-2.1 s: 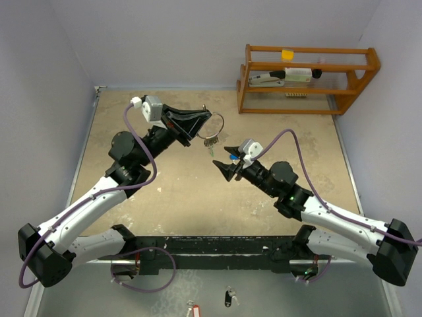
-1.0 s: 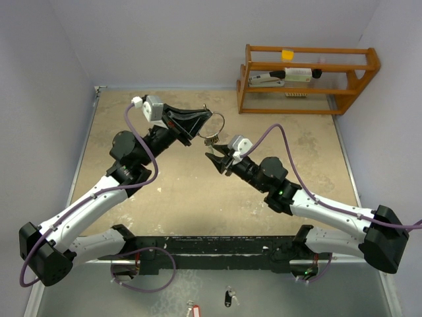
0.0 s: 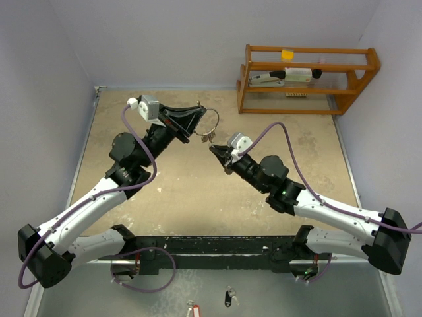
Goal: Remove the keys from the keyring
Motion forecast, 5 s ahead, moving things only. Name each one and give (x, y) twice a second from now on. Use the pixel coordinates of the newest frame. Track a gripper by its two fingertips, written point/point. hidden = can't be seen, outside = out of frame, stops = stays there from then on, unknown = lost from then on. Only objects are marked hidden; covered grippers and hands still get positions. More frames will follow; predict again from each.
large metal keyring with clips: (206, 124) (233, 141) (221, 149) hidden (220, 147) (218, 147) (223, 150) stops
robot's left gripper: (203, 106)/(204, 107) (186, 103)/(191, 104) (197, 110)/(204, 113) (211, 122)/(217, 128) (215, 133)/(223, 144) (217, 133)/(226, 140) (218, 132)/(227, 139) (220, 133)/(228, 140) stops
robot's right gripper: (210, 147)/(210, 147) (233, 145)/(233, 145) (238, 136)/(238, 136) (239, 134)/(239, 134) (234, 130)/(234, 130) (232, 129)/(232, 129) (231, 129)/(231, 129) (230, 130)/(230, 130) stops

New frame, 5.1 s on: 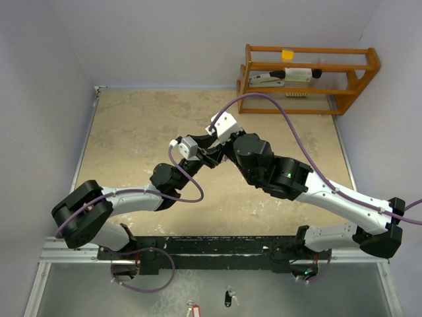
robot's left gripper: (222, 132)/(230, 139) (223, 132)/(230, 138) (225, 133)/(230, 138) (225, 133)/(231, 139) (228, 136)/(230, 138) (228, 137)/(229, 138) (226, 134)/(230, 138) (228, 135)/(231, 138) (229, 136)/(230, 137) (230, 136)/(231, 137) (226, 144)/(227, 145)

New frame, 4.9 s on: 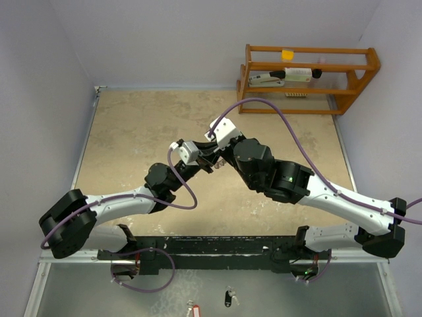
large metal keyring with clips: (218, 158) (216, 162) (216, 165) (217, 168) (219, 174) (220, 183) (212, 190) (195, 207) (212, 169) (209, 168) (196, 164)
robot's left gripper: (227, 140)/(228, 141) (225, 147)/(226, 149) (226, 152)/(227, 154) (226, 156)/(227, 158) (228, 166)/(228, 168) (229, 178)/(229, 179) (224, 178)/(224, 180) (195, 191)/(195, 193) (224, 165)/(224, 166) (215, 158)/(216, 158) (200, 153)/(201, 154)
robot's right gripper: (228, 135)/(229, 135) (229, 137)/(229, 137) (229, 140)/(229, 140) (227, 143)/(227, 143) (227, 154)/(227, 154) (222, 166)/(222, 166) (217, 164)/(217, 164) (228, 157)/(228, 157) (242, 143)/(242, 143) (235, 146)/(235, 146) (209, 148)/(218, 143)

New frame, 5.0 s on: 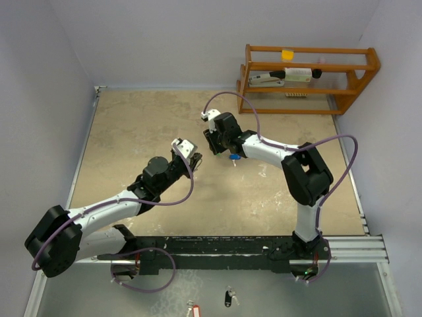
large metal keyring with clips: (196, 164) (196, 162) (199, 158) (199, 159) (201, 159) (212, 152) (227, 128) (202, 138) (187, 161) (185, 177) (187, 181)
robot's left gripper: (200, 154)/(201, 154) (200, 150)/(201, 151) (205, 142)/(205, 143) (205, 142)/(206, 142) (204, 140)/(205, 141) (205, 140)/(209, 144) (191, 151)/(198, 156) (162, 143)/(170, 144) (140, 147)/(149, 144) (144, 148)/(153, 145) (144, 148)/(155, 145)
robot's right gripper: (211, 148)/(217, 144) (216, 147)/(226, 140) (207, 161)/(215, 151) (199, 158)/(207, 148) (205, 149)/(205, 149) (218, 143)/(218, 143) (238, 122)/(238, 122) (220, 124)/(220, 123) (195, 153)/(196, 153) (190, 168)/(192, 166) (188, 164)/(197, 155)

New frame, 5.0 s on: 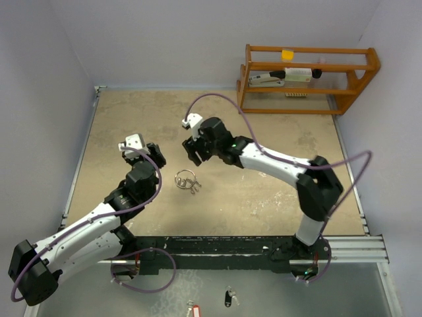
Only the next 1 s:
robot's left gripper: (143, 148)/(156, 145) (142, 142)/(157, 137) (130, 146)/(146, 139)
robot's right gripper: (190, 157)/(200, 146) (248, 139)/(270, 131) (265, 142)/(290, 138)

